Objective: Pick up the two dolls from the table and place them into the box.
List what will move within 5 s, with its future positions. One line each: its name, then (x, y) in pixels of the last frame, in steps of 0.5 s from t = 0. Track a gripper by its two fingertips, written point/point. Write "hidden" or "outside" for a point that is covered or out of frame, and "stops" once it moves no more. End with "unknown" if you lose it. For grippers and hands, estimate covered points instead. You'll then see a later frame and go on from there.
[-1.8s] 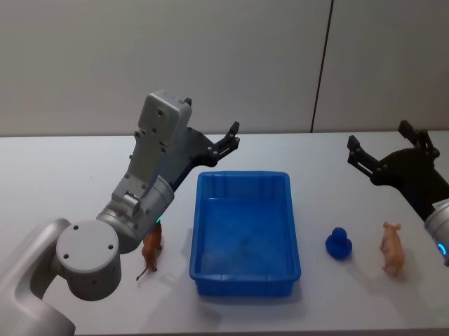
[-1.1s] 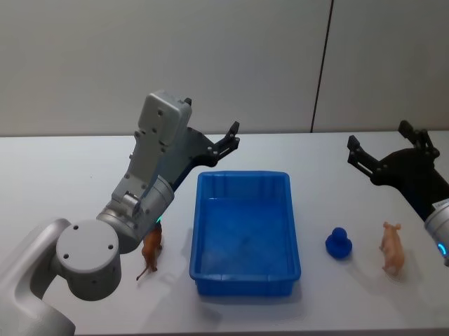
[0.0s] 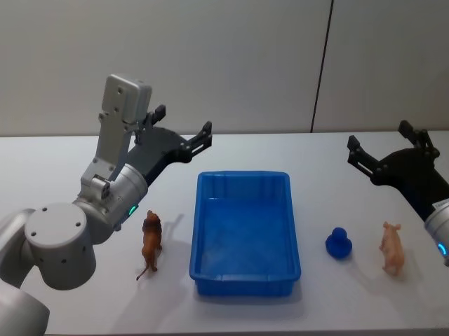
brown toy lion: (152, 240) (152, 240) (152, 240) (152, 240) (152, 240) (152, 240) (152, 239) (152, 233) (161, 196) (179, 167) (219, 187)
robot's left gripper: (161, 109)/(205, 126) (152, 143)/(194, 155) (141, 185)/(182, 193) (133, 220)/(174, 227) (134, 236)/(173, 243) (134, 243)/(172, 252) (136, 244)/(165, 251) (142, 236)/(156, 240) (144, 201)/(158, 206) (170, 160)/(184, 166) (210, 140)/(225, 148)

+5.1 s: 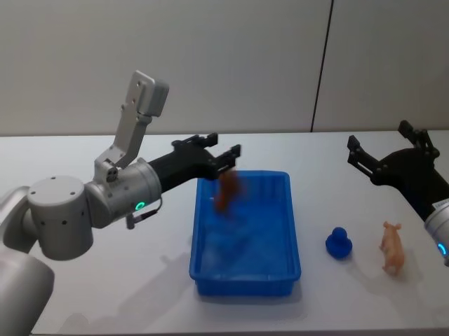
brown toy lion: (227, 191) (267, 228) stops
pink toy pig: (392, 249) (392, 249) (392, 249) (392, 249) (392, 249) (392, 249) (392, 249) (392, 249) (392, 249) (390, 245) (381, 226)
robot's left gripper: (215, 138)/(234, 148) (233, 130)/(264, 150) (213, 123)/(247, 145) (177, 113)/(214, 136) (139, 104)/(180, 127) (122, 100)/(166, 122) (117, 98)/(161, 121) stops
robot's right gripper: (354, 142)/(402, 127) (354, 142)/(402, 127) (354, 142)/(402, 127) (354, 142)/(402, 127) (374, 153)/(423, 144) (396, 183)/(445, 180) (396, 214)/(443, 215) (387, 239)/(432, 241) (381, 248)/(420, 250) (382, 250)/(402, 250) (378, 234)/(393, 234)

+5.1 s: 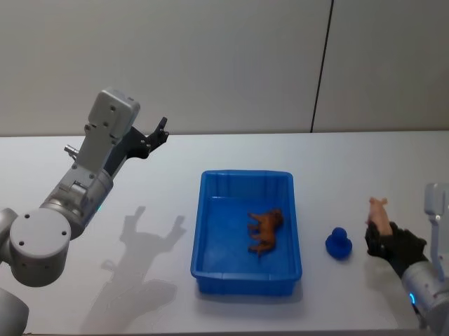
brown toy lion: (266, 230) (266, 230) (266, 230) (257, 230) stops
pink toy pig: (380, 222) (347, 190) (301, 174) (246, 258) (241, 255) stops
robot's right gripper: (374, 227)/(390, 227) (342, 198)/(358, 196) (297, 183)/(312, 179) (238, 184)/(263, 171) (217, 190)/(253, 169) (249, 194)/(287, 177) (300, 210)/(341, 199) (323, 223)/(364, 216) (323, 230)/(363, 224) (323, 228)/(358, 223) (331, 229)/(348, 227)

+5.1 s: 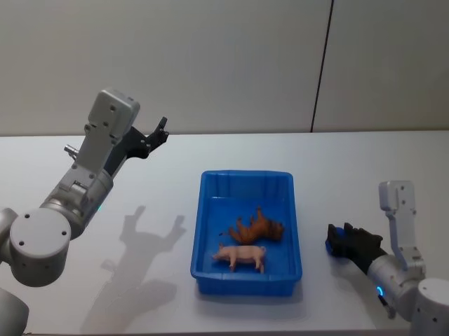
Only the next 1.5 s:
blue rubber duck: (338, 242) (328, 227) (302, 195) (265, 173)
robot's right gripper: (332, 229)/(346, 228) (326, 217)/(333, 216) (303, 184)/(307, 183) (249, 160)/(263, 155)

